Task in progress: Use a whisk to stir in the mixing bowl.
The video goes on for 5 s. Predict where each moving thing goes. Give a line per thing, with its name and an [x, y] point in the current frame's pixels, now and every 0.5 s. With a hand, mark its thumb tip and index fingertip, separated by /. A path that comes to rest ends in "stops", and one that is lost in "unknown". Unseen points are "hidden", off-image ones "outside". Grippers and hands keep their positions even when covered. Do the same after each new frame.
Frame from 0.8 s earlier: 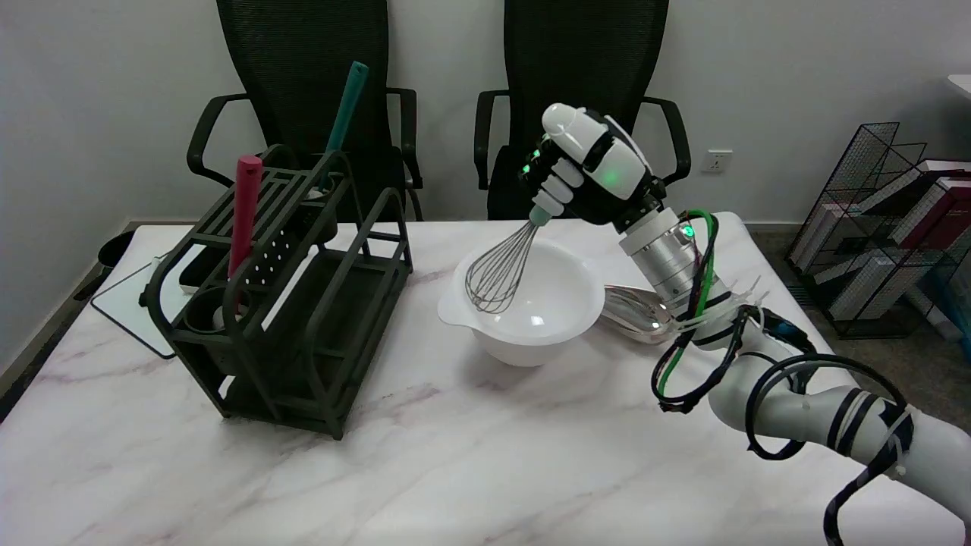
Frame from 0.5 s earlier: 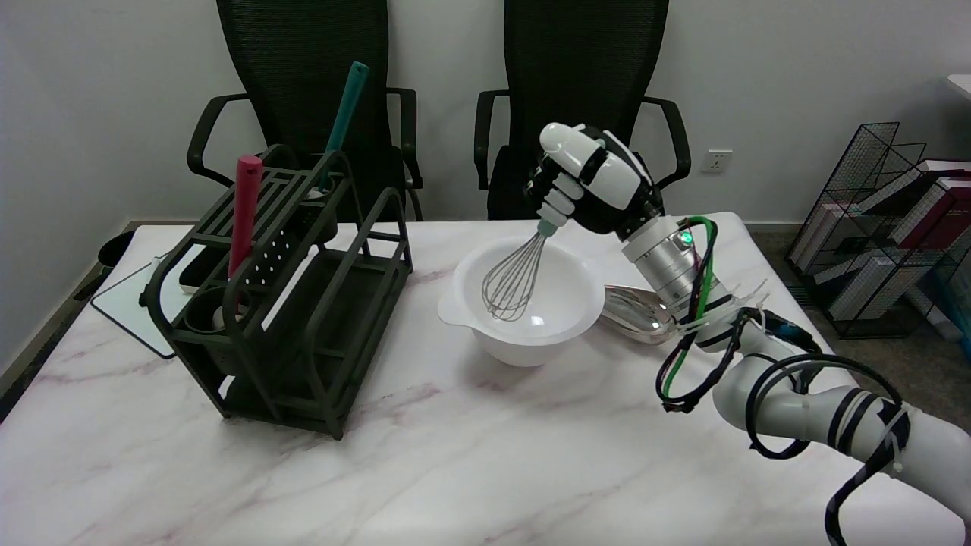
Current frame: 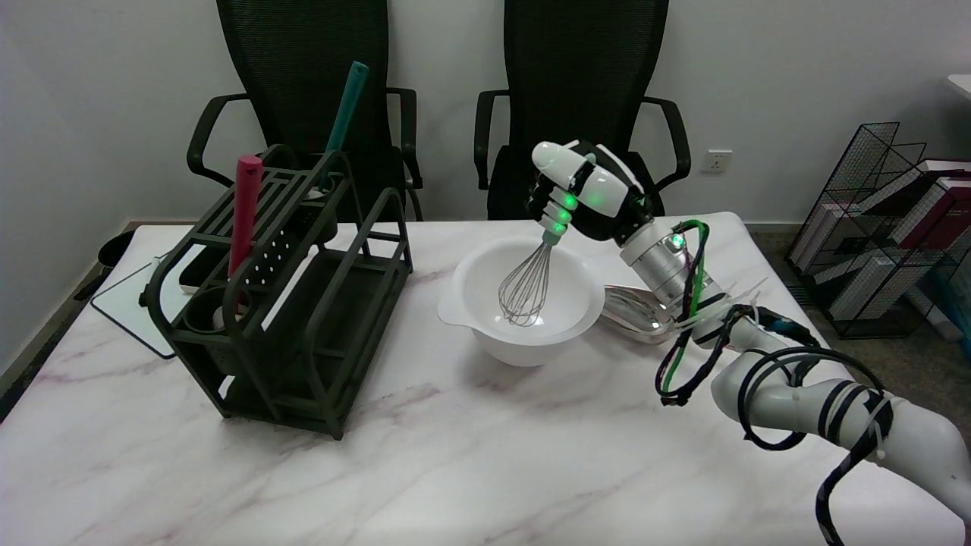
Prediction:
wire whisk with mint handle: [542, 255] [529, 251] [517, 247] [544, 253] [554, 267] [536, 269] [514, 260] [527, 244] [549, 250] [550, 263] [526, 267]
right robot hand: [539, 153]/[560, 197] [507, 160]/[536, 196] [476, 167]/[511, 194] [505, 170]/[539, 201] [516, 188]/[551, 218] [493, 191]/[530, 220] [469, 179]/[507, 208] [480, 163]/[517, 191] [505, 169]/[540, 198] [507, 187]/[542, 215] [476, 196]/[515, 221]

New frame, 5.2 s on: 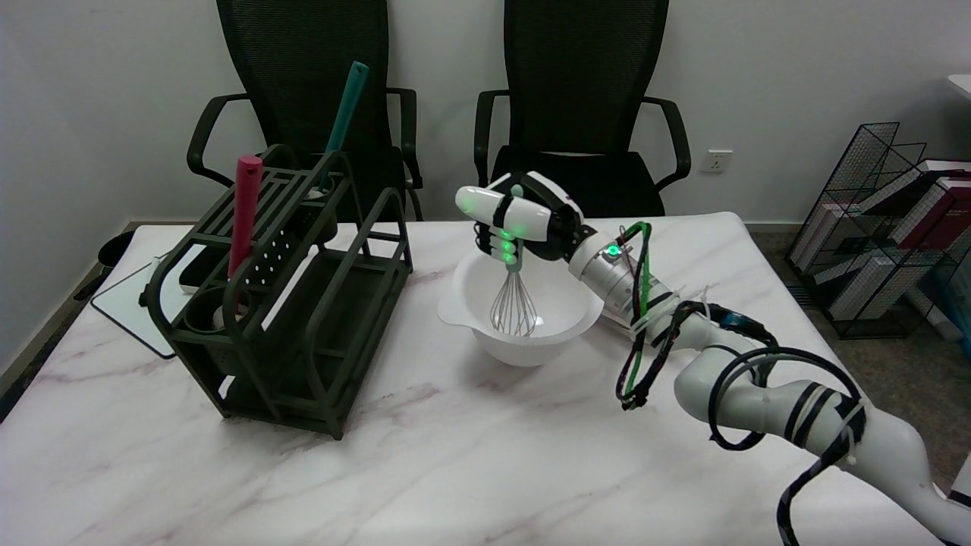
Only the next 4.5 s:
wire whisk with mint handle: [514, 268] [507, 252] [536, 244] [560, 257] [553, 265] [536, 267] [529, 260] [537, 250] [563, 253] [573, 267]
right robot hand: [461, 199]/[502, 223] [454, 176]/[495, 202] [487, 164]/[525, 193] [519, 175]/[553, 205] [512, 190]/[546, 218] [489, 192]/[527, 220] [482, 182]/[520, 210] [490, 168]/[528, 197] [526, 170]/[558, 202] [542, 187]/[573, 220]

